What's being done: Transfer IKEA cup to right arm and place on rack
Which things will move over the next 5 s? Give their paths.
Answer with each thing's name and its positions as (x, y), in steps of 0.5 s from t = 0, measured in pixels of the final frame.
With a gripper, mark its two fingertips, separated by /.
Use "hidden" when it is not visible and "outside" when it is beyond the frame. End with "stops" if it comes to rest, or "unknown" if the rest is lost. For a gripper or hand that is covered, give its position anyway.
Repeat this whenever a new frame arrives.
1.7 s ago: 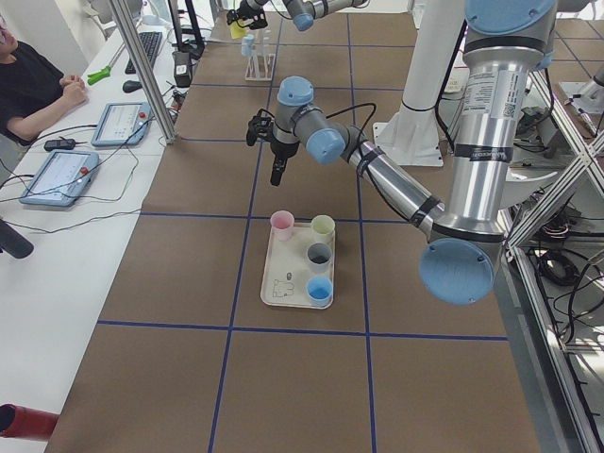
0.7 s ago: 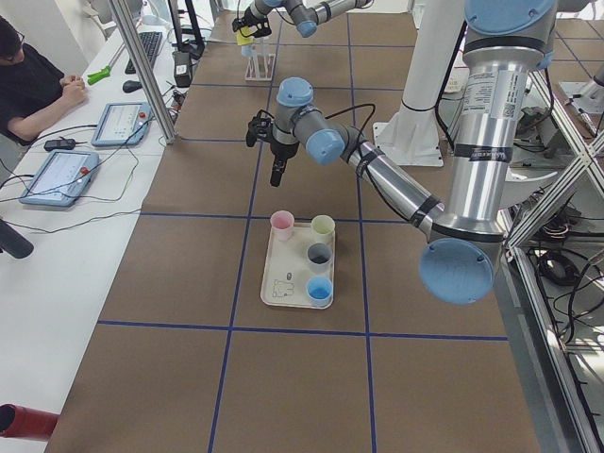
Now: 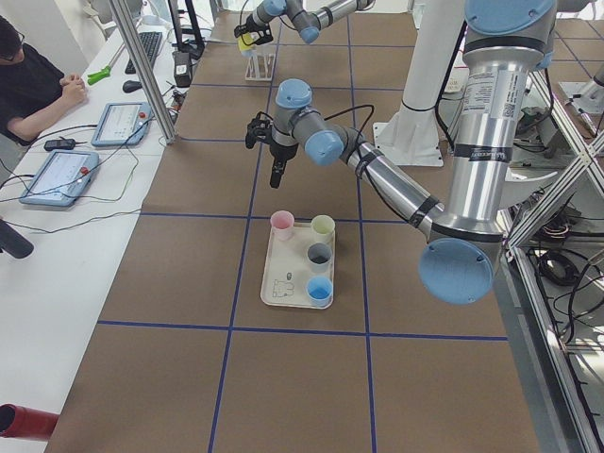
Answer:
pink cup: (282, 225) (282, 225) (282, 225) (282, 225) (282, 225) (282, 225) (282, 224) (279, 218) (276, 212) (273, 206) hidden
robot's left gripper: (274, 186)/(281, 164) (274, 187)/(281, 165) (274, 187)/(281, 165) (275, 196)/(282, 174) (276, 224)/(284, 201) (272, 236)/(277, 213) (277, 238)/(279, 217) (278, 232)/(279, 223) (278, 227)/(278, 227) (272, 214)/(272, 214) (269, 174)/(268, 173)
robot's right gripper: (246, 32)/(236, 35) (249, 32)/(235, 36) (245, 31)/(230, 33) (251, 40)/(233, 33) (271, 67)/(253, 55) (289, 84)/(273, 73) (292, 87)/(277, 75) (292, 87)/(277, 76) (293, 88)/(278, 77) (296, 97)/(279, 88) (304, 112)/(286, 105)

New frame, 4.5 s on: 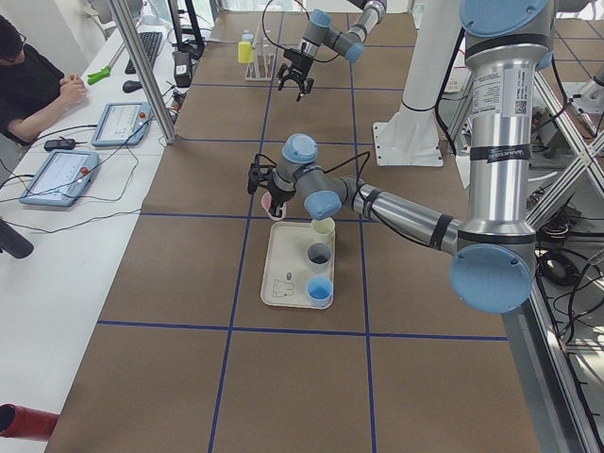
pink cup: (273, 206) hidden hidden hidden hidden hidden hidden hidden hidden hidden (274, 75)
robot's left gripper: (272, 212)/(272, 212) (269, 170)/(269, 169) (288, 131)/(288, 130) (299, 113)/(299, 113) (304, 112)/(304, 112) (306, 114)/(306, 113) (307, 115)/(307, 115) (307, 114)/(307, 113) (304, 123)/(298, 102) (297, 133)/(293, 111) (288, 162)/(289, 140)
robot's right gripper: (297, 99)/(280, 89) (305, 113)/(287, 106) (313, 114)/(294, 109) (316, 111)/(296, 106) (317, 110)/(297, 105) (318, 109)/(298, 105) (318, 111)/(300, 107) (316, 112)/(302, 108) (310, 109)/(296, 105) (292, 105)/(279, 99) (283, 82)/(270, 74)

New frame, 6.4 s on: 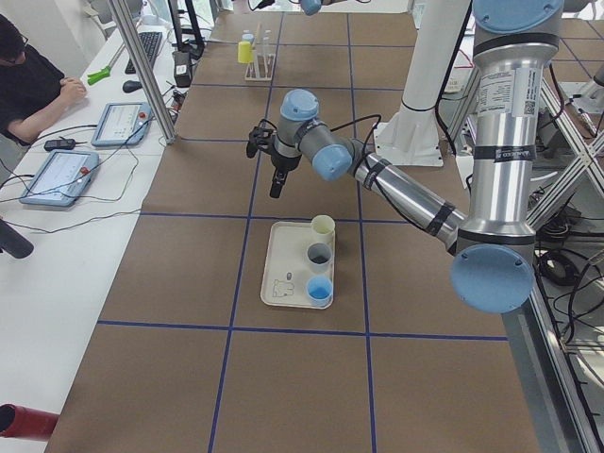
pink cup: hidden hidden hidden (241, 23) (243, 26) (244, 28) (246, 31) (246, 33) stops
robot's right gripper: outside outside/(224, 5) (237, 5)/(228, 10) (241, 11)/(233, 16) (243, 12)/(235, 17) (244, 14)/(236, 19) (245, 16)/(238, 21) (247, 16)/(239, 21) (248, 17)/(239, 23) (249, 16)/(238, 23) (244, 9)/(234, 15)

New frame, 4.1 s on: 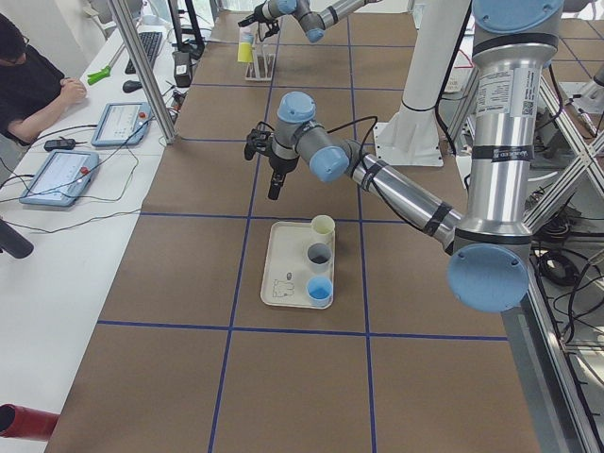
robot's left gripper: (272, 198)/(280, 175) (272, 198)/(280, 175) (272, 198)/(280, 174) (271, 201)/(280, 178) (273, 222)/(284, 200) (283, 259)/(294, 235) (287, 297)/(297, 272) (300, 315)/(309, 288) (308, 316)/(317, 289) (313, 314)/(320, 290) (315, 312)/(322, 291)
robot's right gripper: (248, 16)/(239, 23) (248, 15)/(238, 23) (244, 7)/(233, 12) (253, 10)/(239, 7) (271, 31)/(254, 21) (289, 47)/(272, 38) (299, 63)/(283, 55) (302, 70)/(286, 62) stops

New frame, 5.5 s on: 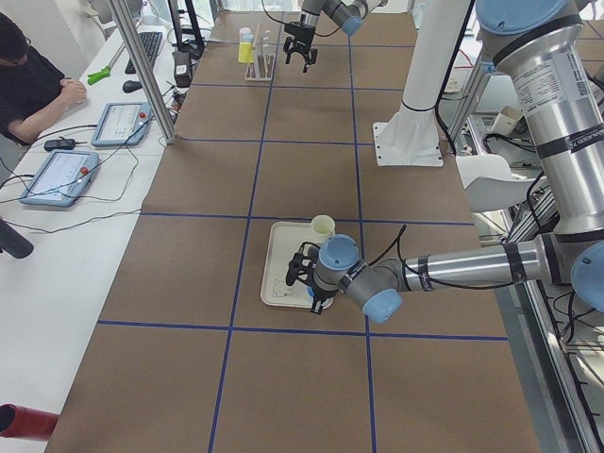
blue cup: (320, 291) hidden hidden hidden (300, 225) hidden hidden hidden hidden hidden hidden
robot's left gripper: (316, 305)/(319, 296) (316, 298)/(317, 297) (314, 289)/(315, 288) (315, 271)/(315, 271) (301, 238)/(302, 238) (285, 202)/(285, 201) (282, 149)/(282, 148) (291, 121)/(291, 121) (293, 105)/(293, 105) (296, 101)/(296, 101) (308, 104)/(308, 104)
robot's right gripper: (304, 71)/(288, 63) (304, 71)/(288, 63) (304, 72)/(288, 64) (306, 79)/(289, 72) (309, 85)/(291, 79) (314, 89)/(294, 84) (318, 94)/(298, 91) (315, 94)/(295, 90) (312, 98)/(293, 92) (318, 106)/(300, 99) (319, 107)/(300, 100)

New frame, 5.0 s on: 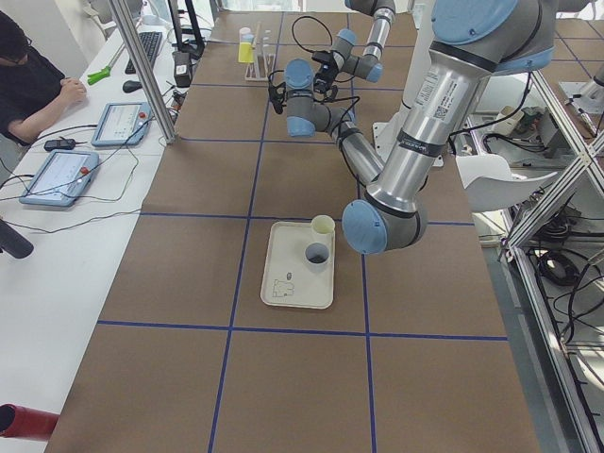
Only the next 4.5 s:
robot's left gripper: (307, 105)/(307, 104) (311, 104)/(311, 104) (313, 108)/(313, 108) (313, 109)/(313, 109) (313, 109)/(313, 109) (313, 109)/(313, 108) (311, 117)/(306, 96) (300, 124)/(296, 101) (277, 145)/(280, 123) (255, 190)/(267, 169)
robot's right gripper: (319, 107)/(300, 100) (320, 108)/(301, 100) (321, 108)/(302, 100) (321, 109)/(304, 102) (319, 110)/(306, 105) (320, 110)/(306, 105) (319, 110)/(305, 104) (309, 105)/(296, 98) (298, 80)/(286, 71) (284, 40)/(272, 34)

